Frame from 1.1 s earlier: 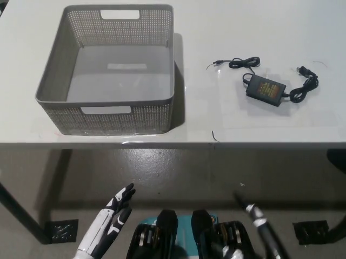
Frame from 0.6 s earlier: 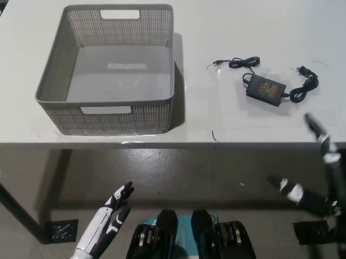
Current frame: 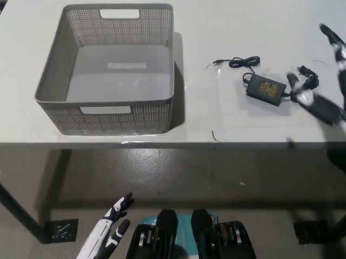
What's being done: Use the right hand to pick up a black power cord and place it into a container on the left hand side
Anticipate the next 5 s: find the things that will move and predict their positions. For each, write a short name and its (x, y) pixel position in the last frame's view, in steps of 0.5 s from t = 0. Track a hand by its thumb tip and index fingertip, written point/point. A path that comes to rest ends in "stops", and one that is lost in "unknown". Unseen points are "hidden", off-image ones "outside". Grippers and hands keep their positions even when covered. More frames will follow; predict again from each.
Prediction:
black power cord with adapter: (269, 85) (269, 85) (269, 85) (269, 85) (269, 85) (269, 85) (273, 81) (280, 69) (283, 54) hidden hidden
left hand: (129, 220)/(131, 193) (129, 222)/(132, 195) (130, 222)/(134, 194) (133, 218)/(136, 190) (135, 215)/(139, 186) (137, 211)/(142, 182) (139, 207)/(143, 178) (141, 204)/(145, 174) stops
right hand: (289, 74)/(321, 25) (268, 47)/(288, 6) (260, 76)/(279, 31) (264, 92)/(277, 53) (265, 104)/(283, 71) (259, 104)/(275, 75) (264, 98)/(276, 70) (276, 86)/(283, 56) (280, 54)/(289, 30) (280, 0)/(289, 0) outside

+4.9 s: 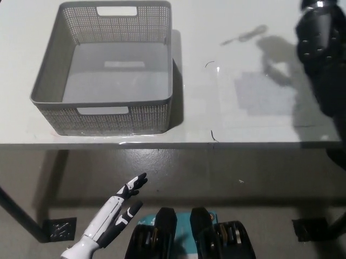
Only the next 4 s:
black power cord with adapter: hidden hidden (98, 9) (111, 39) (111, 80) (111, 96) stops
left hand: (142, 202)/(146, 173) (141, 205)/(145, 177) (140, 208)/(145, 181) (141, 209)/(145, 182) (141, 210)/(146, 183) (142, 210)/(147, 183) (143, 211)/(147, 184) (142, 211)/(147, 184) (134, 202)/(138, 176)
right hand: outside outside (101, 13)/(111, 0) (106, 42)/(118, 7) (102, 69)/(117, 26) (98, 47)/(116, 13) (113, 6)/(141, 0) (177, 80)/(204, 28) (225, 210)/(248, 160)

